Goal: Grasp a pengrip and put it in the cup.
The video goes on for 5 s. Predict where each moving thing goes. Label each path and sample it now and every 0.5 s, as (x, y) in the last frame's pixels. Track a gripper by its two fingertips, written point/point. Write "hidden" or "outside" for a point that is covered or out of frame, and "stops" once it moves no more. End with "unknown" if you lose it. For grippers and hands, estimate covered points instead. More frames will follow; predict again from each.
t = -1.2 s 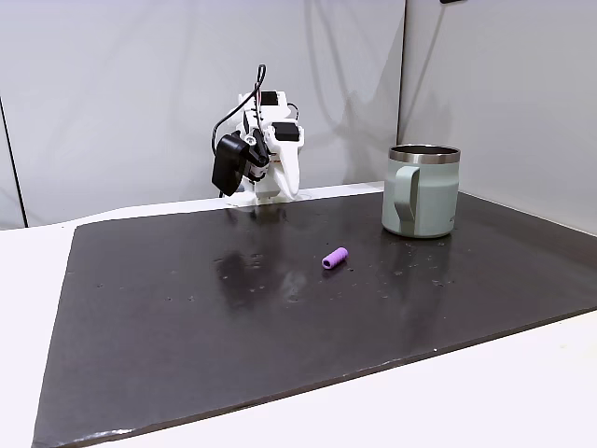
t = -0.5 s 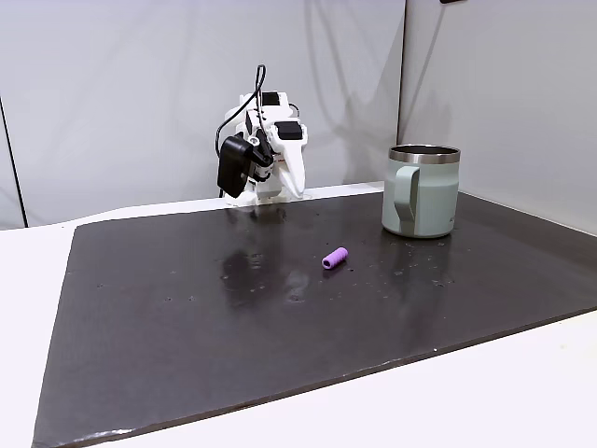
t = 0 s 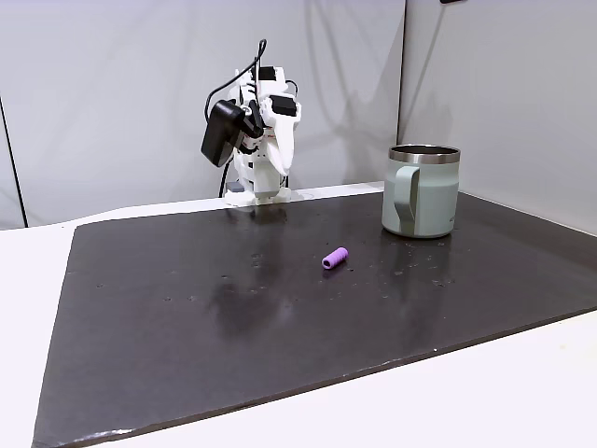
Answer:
purple pen grip: (335, 259) (335, 259) (335, 259) (335, 259) (335, 259) (335, 259) (334, 258) (330, 258) (346, 199) (376, 137) (407, 117)
white robot gripper: (283, 175)/(287, 171) (292, 183)/(304, 178) (302, 192)/(320, 185) (307, 224)/(335, 220) (311, 256)/(347, 254) (316, 261)/(349, 262) (321, 265)/(348, 267) (319, 262)/(336, 265) (337, 203)/(351, 205) (368, 141)/(382, 141) (400, 121)/(414, 119)

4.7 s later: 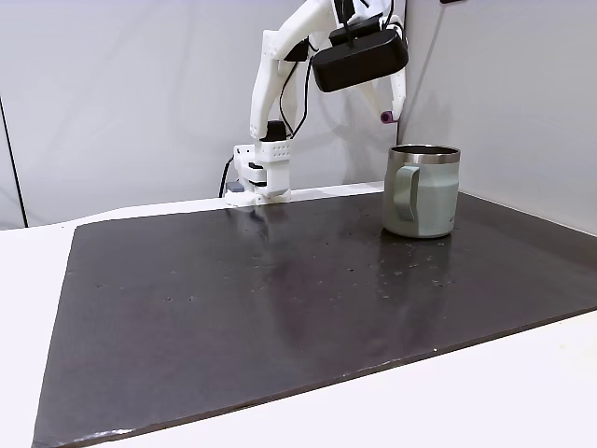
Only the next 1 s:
purple pen grip: (389, 117) (420, 118) hidden
white robot gripper: (382, 120)/(396, 119) (412, 122)/(427, 119) (424, 124)/(456, 114)

